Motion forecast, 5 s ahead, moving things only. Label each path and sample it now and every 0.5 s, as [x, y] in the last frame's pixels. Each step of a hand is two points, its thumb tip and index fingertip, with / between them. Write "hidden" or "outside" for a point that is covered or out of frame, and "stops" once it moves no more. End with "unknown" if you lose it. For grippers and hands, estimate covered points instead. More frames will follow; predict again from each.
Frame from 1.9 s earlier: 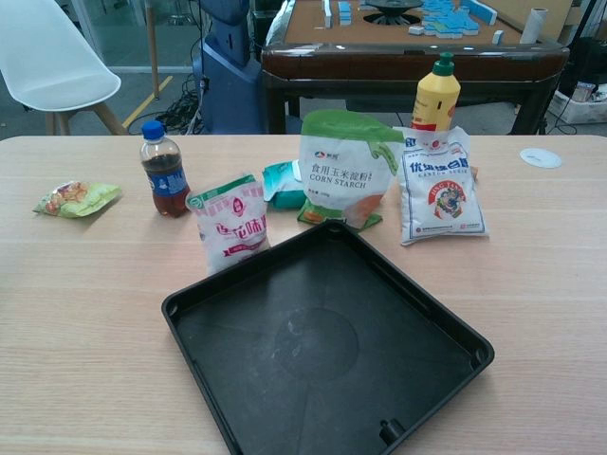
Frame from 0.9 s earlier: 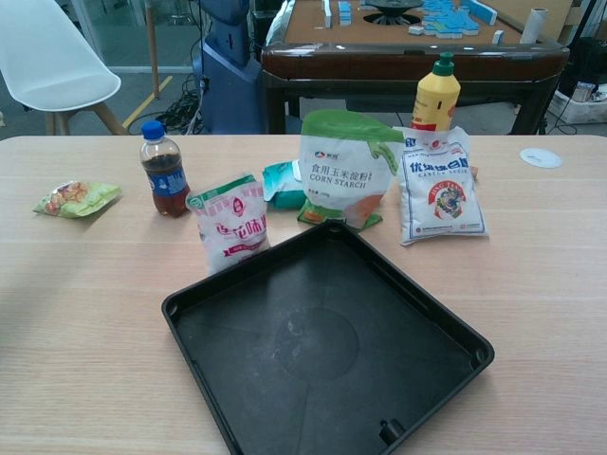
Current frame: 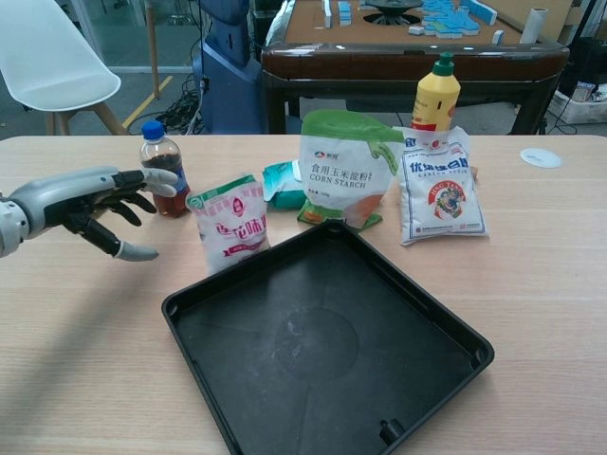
pink and white seasoning bag: [230, 226] [230, 226] [230, 226] [230, 226] [230, 226] [228, 214] [231, 215] [227, 239] [210, 257] [191, 255] [197, 254]
left robot hand: [156, 254]/[176, 179] [202, 257]/[206, 187] [238, 258]/[229, 193] [248, 253]/[237, 195] [248, 248]/[240, 198] [242, 238]/[250, 185] [233, 232]/[261, 193] [220, 238]/[263, 214] [204, 246]/[251, 227] [187, 246]/[234, 236] [194, 242]/[244, 227]

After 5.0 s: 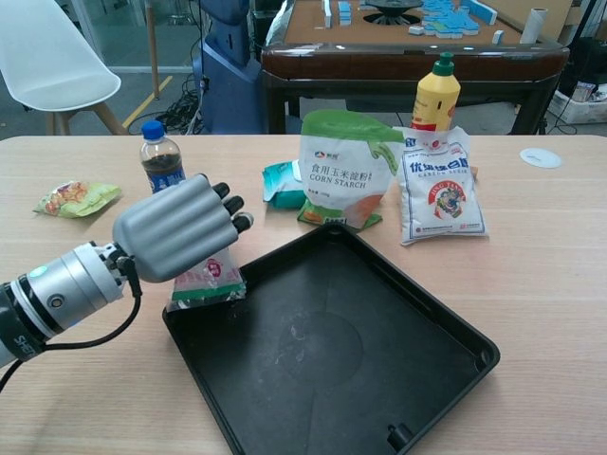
pink and white seasoning bag: [197, 254] [187, 256] [195, 251] [199, 253] [195, 244] [193, 235] [201, 235] [211, 241] [218, 246] stops
left robot hand: [194, 242]/[244, 227] [184, 245]/[233, 236] [192, 240]/[243, 221] [197, 242]/[248, 221] [198, 251]/[236, 212] [202, 258]/[224, 203] [212, 257]/[224, 200] [219, 257]/[236, 193] [223, 261]/[247, 192] [218, 252]/[244, 178] [194, 219]/[224, 136]

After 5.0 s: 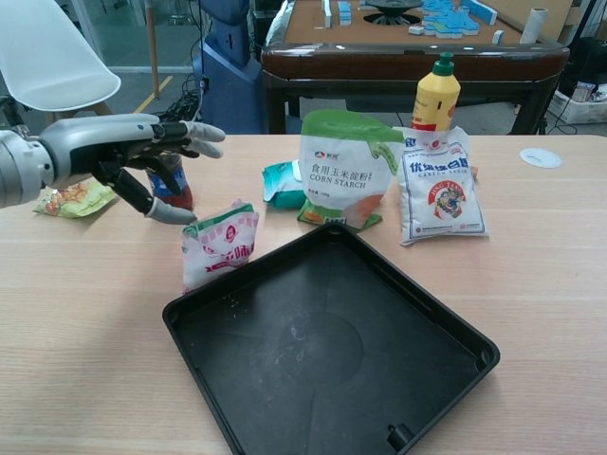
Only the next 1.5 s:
left robot hand: [194, 219]/[224, 136] [115, 177]/[138, 88] [5, 144]/[11, 39] outside

